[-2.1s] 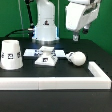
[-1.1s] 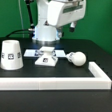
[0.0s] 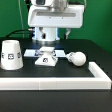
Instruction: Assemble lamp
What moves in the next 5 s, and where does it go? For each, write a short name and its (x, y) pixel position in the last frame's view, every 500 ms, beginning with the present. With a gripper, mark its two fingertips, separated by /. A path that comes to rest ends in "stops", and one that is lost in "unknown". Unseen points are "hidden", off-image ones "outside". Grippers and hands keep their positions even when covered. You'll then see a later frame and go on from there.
white square lamp base: (47, 58) (47, 58) (47, 58) (47, 58) (47, 58) (47, 58) (46, 58) (50, 59) (58, 63) (66, 66) (81, 72)
gripper: (45, 39)/(63, 39) (45, 39)/(63, 40) (37, 44)/(54, 45) (37, 45)/(54, 46) (37, 48)/(54, 49) (38, 50)/(54, 51) (40, 51)/(53, 52) (41, 51)/(53, 52) (46, 55)/(59, 55) (57, 60)/(72, 59) (73, 66)/(88, 65)

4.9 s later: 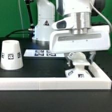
white square lamp base: (80, 72) (86, 74) stops
gripper: (70, 65)/(85, 64) (79, 68)/(95, 67) (77, 68)/(97, 66) (74, 56)/(93, 54) (77, 49)/(94, 47) (77, 50)/(88, 49) (76, 52)/(84, 50) (79, 52)/(89, 50) (80, 52)/(90, 49) (79, 51)/(90, 47) (75, 52)/(86, 47)

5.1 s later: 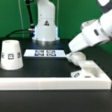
white lamp bulb: (77, 58) (77, 58) (76, 58) (75, 59) (74, 58) (74, 53) (74, 48) (72, 44) (72, 39) (71, 38) (75, 35)
gripper: (74, 51)/(85, 46) (74, 54)/(85, 49) (72, 58)/(83, 53) (70, 63)/(81, 58) (71, 62)/(80, 58) (71, 53)/(81, 49) (71, 52)/(81, 48) (66, 38)/(77, 36) (65, 40)/(76, 38) (67, 32)/(79, 33) (67, 30)/(80, 32)

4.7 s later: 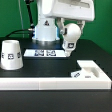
white square lamp base: (86, 74) (86, 74) (86, 74) (86, 74) (86, 74) (86, 74) (86, 74) (84, 74) (83, 73) stops
white lamp bulb: (71, 38) (77, 34) (82, 35) (86, 36) (89, 39) (89, 43) (89, 48) (88, 49) (86, 50) (84, 49) (84, 49)
gripper: (65, 34)/(77, 34) (73, 28)/(85, 30) (75, 30)/(87, 31) (85, 30)/(96, 32) (83, 31)/(94, 34) (84, 36)/(95, 38) (85, 40)/(95, 42) (82, 43)/(93, 45) (82, 43)/(92, 45) (79, 40)/(92, 43) (79, 38)/(91, 40)

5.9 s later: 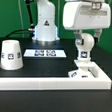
white square lamp base: (83, 73) (83, 73) (84, 73) (86, 72) (86, 73) (86, 73) stops
white lamp bulb: (84, 49) (84, 49) (85, 49) (87, 49) (86, 49) (86, 49) (88, 50) (89, 50) (89, 50) stops
gripper: (82, 44)/(94, 43) (79, 45)/(91, 43) (79, 45)/(90, 44) (78, 45)/(95, 44) (76, 44)/(95, 45) (77, 44)/(94, 45) (82, 44)/(94, 47) (83, 45)/(98, 48) (82, 47)/(103, 47) (81, 47)/(103, 46) (83, 48)/(102, 46)

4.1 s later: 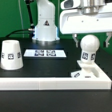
white lamp bulb: (89, 51) (90, 51) (90, 50) (89, 50) (89, 50) (89, 51) (88, 51) (88, 51) (88, 51) (87, 51) (86, 50)
gripper: (81, 47)/(103, 47) (82, 47)/(104, 46) (83, 48)/(101, 46) (87, 48)/(97, 46) (92, 49)/(91, 47) (92, 50)/(90, 47) (90, 49)/(90, 47) (85, 49)/(95, 48) (81, 48)/(96, 48) (77, 48)/(95, 49) (77, 46)/(94, 49)

